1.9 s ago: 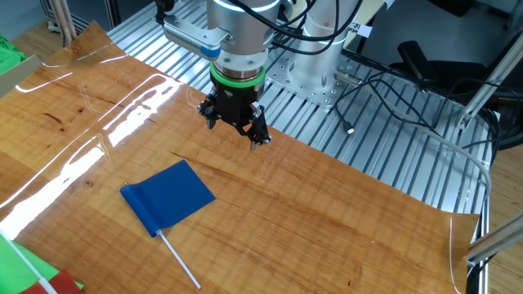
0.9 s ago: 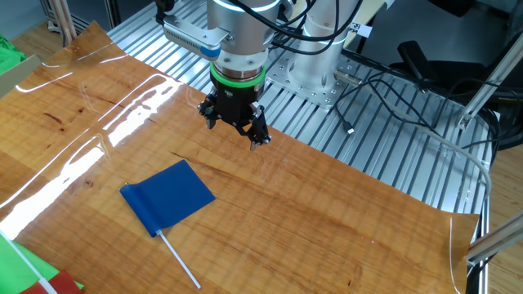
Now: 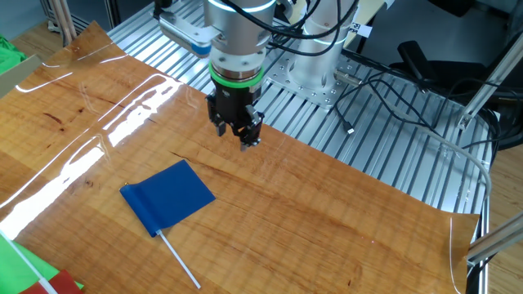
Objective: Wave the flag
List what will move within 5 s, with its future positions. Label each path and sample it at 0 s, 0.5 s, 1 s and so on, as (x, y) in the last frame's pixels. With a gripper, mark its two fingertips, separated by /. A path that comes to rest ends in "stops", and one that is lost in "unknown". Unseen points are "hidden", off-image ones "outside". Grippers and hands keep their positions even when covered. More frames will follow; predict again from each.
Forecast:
gripper: (243, 148)/(223, 133) (236, 150)/(232, 146) (237, 158)/(237, 158) (237, 172)/(237, 172) (233, 187)/(233, 187) (230, 202)/(230, 202) stops

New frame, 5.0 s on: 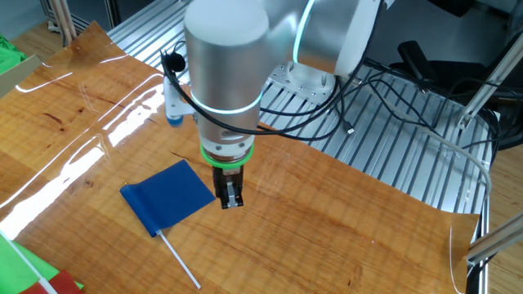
gripper: (227, 204)/(227, 204) (227, 207)/(227, 207) (222, 225)/(222, 225) (216, 243)/(216, 243) (207, 253)/(207, 253) (197, 260)/(197, 260) (178, 278)/(186, 272) (181, 277)/(189, 271) (181, 279)/(193, 270) (185, 276)/(200, 264) (190, 272)/(197, 265)

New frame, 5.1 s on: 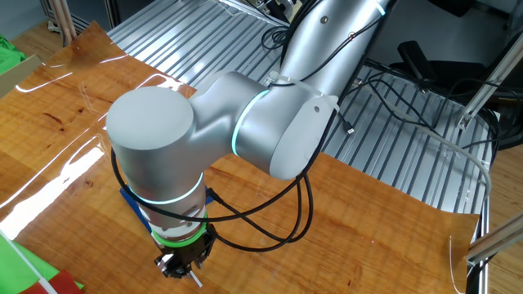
blue flag on white stick: (168, 203) (168, 203) (168, 203) (168, 203) (168, 203) (168, 203) (168, 203) (168, 203) (163, 205) (133, 216) (106, 225)
gripper: (189, 272)/(197, 266) (189, 273)/(197, 266) (189, 273)/(197, 266) (189, 273)/(197, 266) (184, 283)/(185, 282) (189, 282)/(189, 282) (189, 286)/(198, 275) (190, 284)/(200, 272) (191, 281)/(197, 273) (194, 276)/(195, 275) (195, 276)/(195, 275)

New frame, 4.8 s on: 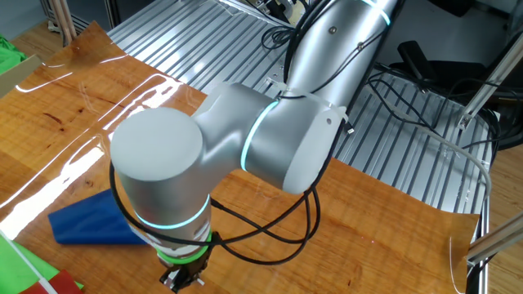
blue flag on white stick: (110, 223) (101, 229) (103, 242) (120, 259) (134, 254) (147, 246) (152, 245) (144, 254) (142, 261) (154, 261) (170, 259)
gripper: (194, 277)/(195, 276) (196, 272)/(196, 271) (203, 252)/(203, 251) (214, 227)/(214, 226) (227, 197)/(226, 195) (232, 168)/(231, 167) (223, 153)/(222, 152) (208, 158)/(207, 157) (197, 161)/(196, 160) (216, 168)/(215, 167) (244, 178)/(243, 178)

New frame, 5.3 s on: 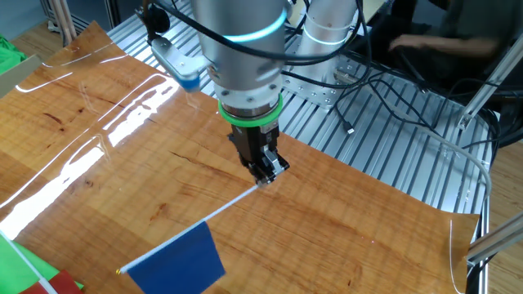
blue flag on white stick: (179, 258) (171, 253) (156, 249) (136, 252) (133, 261) (143, 266) (161, 266) (169, 268) (154, 265) (137, 258) (149, 256)
gripper: (262, 184)/(261, 183) (267, 190)/(267, 189) (248, 187)/(247, 186) (223, 181)/(222, 180) (207, 177)/(206, 176) (204, 176)/(202, 175) (226, 185)/(225, 184) (245, 190)/(244, 189) (227, 183)/(226, 182) (215, 181)/(214, 180) (220, 176)/(219, 175)

